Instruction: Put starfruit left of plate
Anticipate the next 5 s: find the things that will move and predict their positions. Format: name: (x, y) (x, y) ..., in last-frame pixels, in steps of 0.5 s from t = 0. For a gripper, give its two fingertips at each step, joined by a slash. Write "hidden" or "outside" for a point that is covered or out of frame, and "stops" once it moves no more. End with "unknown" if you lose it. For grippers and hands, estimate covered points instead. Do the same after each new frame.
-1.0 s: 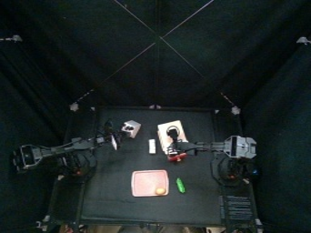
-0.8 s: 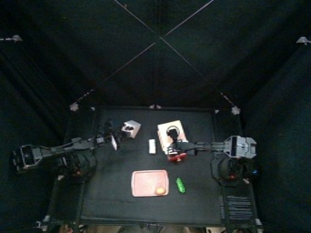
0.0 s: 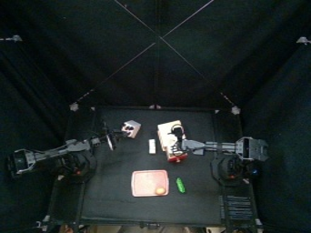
green starfruit: hidden hidden (166, 158) (145, 167) (133, 173) (128, 173) (125, 175) (123, 177) stops
left gripper: (128, 135)/(128, 133) (125, 145)/(125, 143) (124, 150)/(124, 148) (121, 144)/(121, 141) stops
right gripper: (173, 148)/(179, 147) (173, 150)/(178, 149) (163, 159)/(169, 157) (143, 168)/(149, 166) (130, 174)/(137, 172) (125, 175)/(132, 172) (122, 177)/(129, 175) (121, 178)/(127, 177) stops

